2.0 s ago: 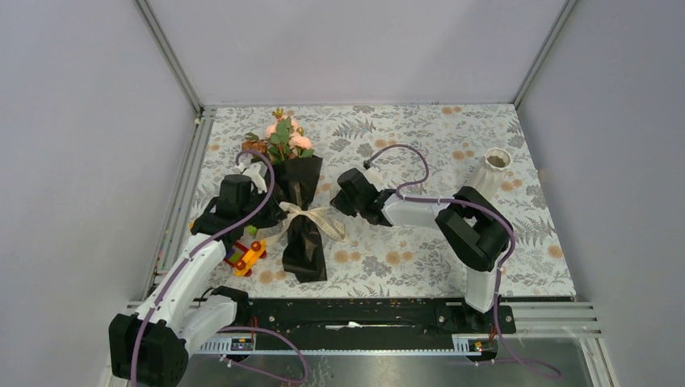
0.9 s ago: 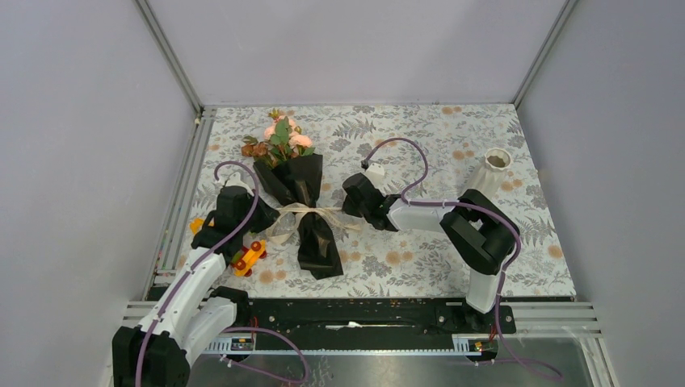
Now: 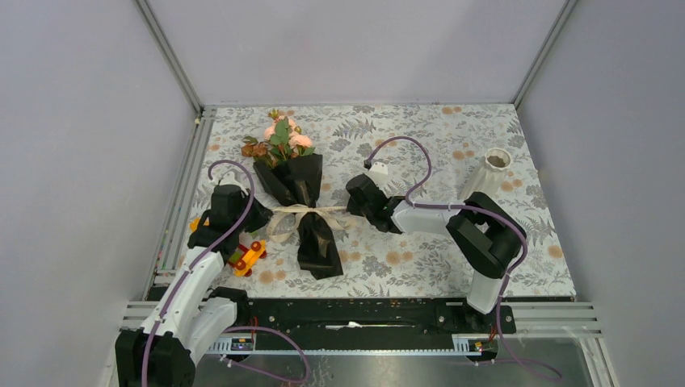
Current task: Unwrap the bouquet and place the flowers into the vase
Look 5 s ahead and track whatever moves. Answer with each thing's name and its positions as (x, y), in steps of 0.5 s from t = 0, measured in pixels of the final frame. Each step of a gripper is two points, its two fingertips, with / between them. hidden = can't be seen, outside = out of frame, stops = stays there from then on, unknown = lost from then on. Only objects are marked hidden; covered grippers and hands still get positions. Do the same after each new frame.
cream ribbon: (310, 216) (310, 215) (311, 214) (311, 213) (312, 211) (312, 210) (313, 209) (314, 208) stops
robot's left gripper: (270, 212)/(270, 212) (267, 209)/(267, 209) (266, 208)/(266, 208) (264, 207)/(264, 207) (261, 206)/(261, 206) (258, 205)/(258, 205) (253, 200)/(253, 200) (250, 198)/(250, 198) stops
robot's right gripper: (351, 201)/(351, 201) (356, 198)/(356, 198) (364, 198)/(364, 198) (370, 195)/(370, 195) (377, 192)/(377, 192) (382, 190)/(382, 190) (389, 187)/(389, 187) (394, 183)/(394, 183) (402, 178)/(402, 178) (409, 170)/(409, 170) (418, 165)/(418, 165)

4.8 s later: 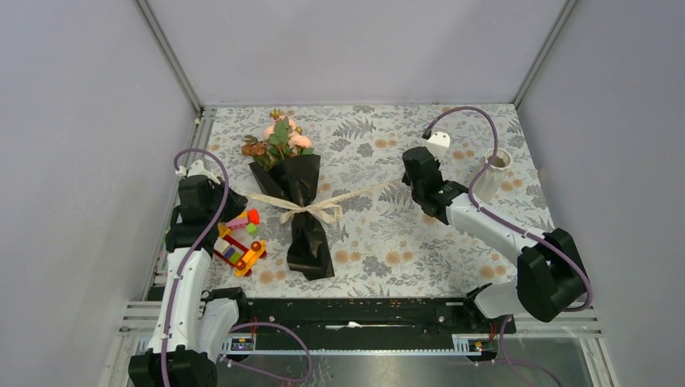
cream ribbon: (318, 205) (320, 204) (319, 203) (313, 203) (313, 202) (320, 200) (327, 197) stops
robot's left gripper: (245, 199)/(245, 199) (243, 200)/(243, 200) (236, 198)/(236, 198) (228, 197)/(228, 197) (221, 196)/(221, 196) (227, 198)/(227, 198) (234, 199)/(234, 199) (229, 202)/(229, 202) (218, 204)/(218, 204) (203, 200)/(203, 200) (190, 192)/(190, 192)
robot's right gripper: (415, 167)/(415, 167) (425, 162)/(425, 162) (437, 156)/(437, 156) (444, 154)/(444, 154) (446, 153)/(446, 153) (450, 149)/(450, 149) (459, 141)/(459, 141) (468, 138)/(468, 138) (472, 138)/(472, 138) (476, 133)/(476, 133) (480, 128)/(480, 128)

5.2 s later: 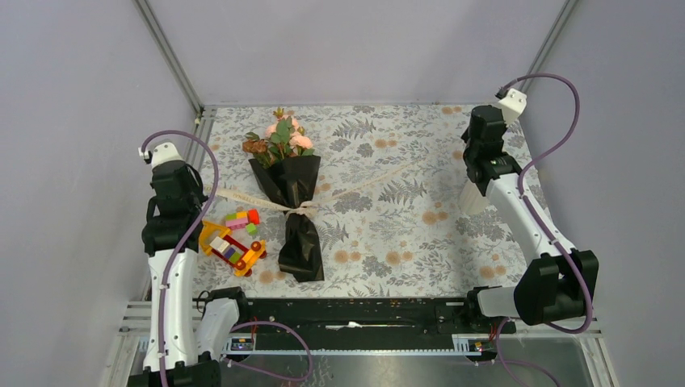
robot's left gripper: (185, 191)/(185, 191) (169, 185)/(169, 185) (146, 190)/(146, 190) (151, 209)/(159, 204) (158, 208)/(194, 193) (247, 208)/(272, 197) (274, 208)/(289, 196) (279, 207)/(290, 197) (282, 209)/(289, 203) (285, 207)/(287, 205) (284, 207)/(284, 207)
robot's right gripper: (482, 126)/(482, 126) (484, 117)/(484, 117) (475, 111)/(475, 111) (463, 118)/(464, 118) (440, 115)/(463, 121) (379, 141)/(399, 137) (330, 207)/(344, 197) (323, 216)/(334, 208) (315, 216)/(325, 207) (321, 208)/(322, 207) (326, 206)/(326, 206)

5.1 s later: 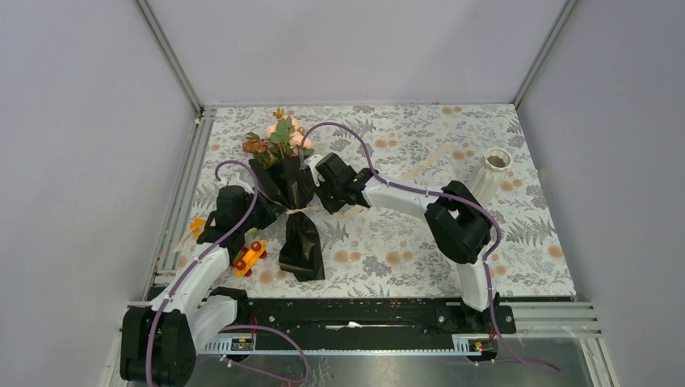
robot's left gripper: (284, 208)/(284, 208) (282, 219)/(284, 217) (259, 201)/(280, 194) (261, 185)/(285, 186) stops
robot's right gripper: (326, 207)/(326, 207) (328, 211)/(329, 211) (321, 203)/(332, 193) (311, 210)/(318, 205) (304, 214)/(310, 210) (301, 215)/(307, 212) (303, 216)/(307, 213) (302, 217)/(307, 214) (301, 215)/(304, 213) stops

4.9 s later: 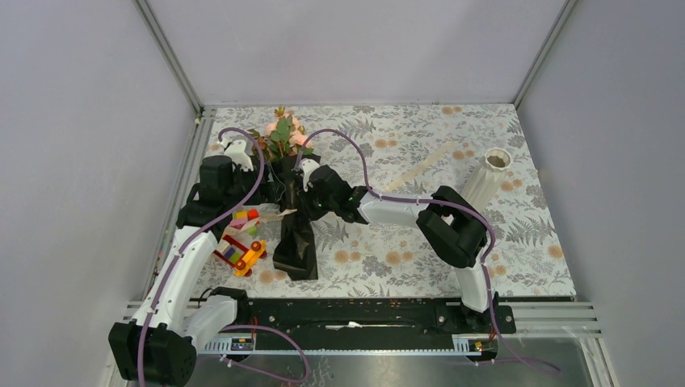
flower bouquet in black wrapping: (288, 191) (289, 190) (295, 194) (300, 200) stops
robot's left gripper: (259, 187)/(283, 186) (260, 187)/(283, 186) (263, 188)/(287, 187) (287, 215)/(305, 210) (291, 214)/(304, 209) (292, 214)/(303, 210) (292, 214)/(304, 210) (294, 213)/(304, 211) (290, 209)/(302, 207) (295, 221)/(306, 219) (301, 242)/(311, 238)
robot's right gripper: (298, 214)/(302, 211) (299, 211)/(299, 211) (308, 216)/(308, 216) (312, 220)/(319, 216) (310, 220)/(315, 216) (311, 220)/(314, 217) stops

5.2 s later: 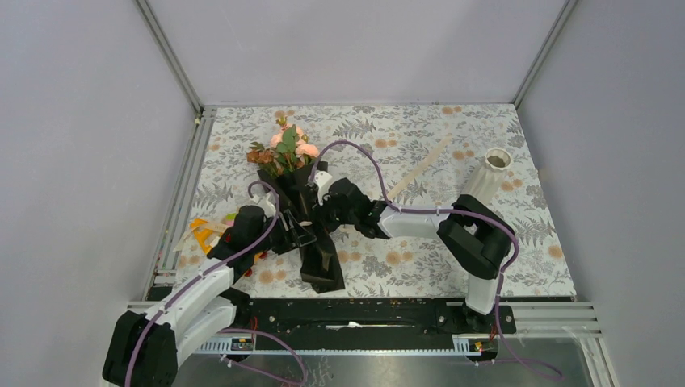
robot's left gripper: (305, 241)/(314, 237) (308, 240)/(309, 240) (305, 242)/(305, 242) (306, 243)/(306, 243) (305, 242)/(305, 242) (302, 241)/(302, 241) stops

